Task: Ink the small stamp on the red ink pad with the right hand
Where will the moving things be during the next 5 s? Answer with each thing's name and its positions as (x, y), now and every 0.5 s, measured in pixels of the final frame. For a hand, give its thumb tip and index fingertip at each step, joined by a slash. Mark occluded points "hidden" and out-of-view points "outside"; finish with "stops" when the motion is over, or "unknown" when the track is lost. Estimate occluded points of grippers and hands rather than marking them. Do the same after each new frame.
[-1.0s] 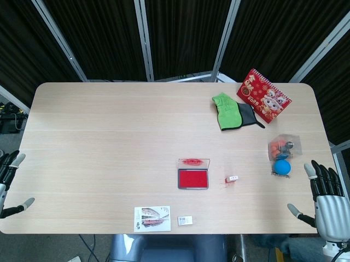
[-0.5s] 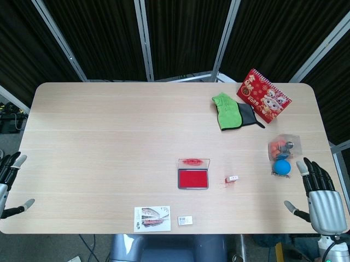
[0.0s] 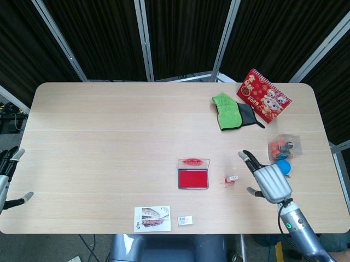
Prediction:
small white and red stamp: (232, 180) (232, 180) (232, 180) (232, 180) (231, 179) (225, 178) (206, 178) (196, 179) (196, 180) (197, 180) (199, 178)
left robot hand: (32, 193)/(24, 150) (34, 191)/(27, 148) (36, 191)/(28, 149) (36, 191)/(29, 149) stops
right robot hand: (248, 189)/(240, 153) (233, 187)/(224, 165) (232, 185)/(222, 171) (233, 184)/(226, 173) (233, 181)/(228, 175) (227, 180)/(223, 173) (207, 181)/(203, 174) (197, 182)/(192, 174) (196, 183)/(191, 175) (197, 184)/(192, 176) (199, 181)/(195, 174)

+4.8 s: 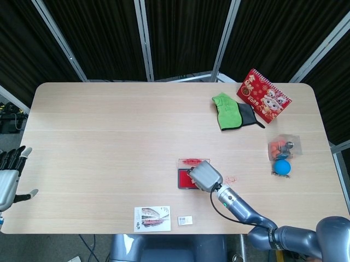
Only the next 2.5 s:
small white and red stamp: (197, 181) (201, 174) (218, 173) (231, 172) stops
right robot hand: (197, 184)/(192, 177) (202, 177)/(198, 169) (219, 176)/(215, 168) (232, 175)/(229, 168) (234, 176)/(229, 166) (237, 173)/(230, 160)

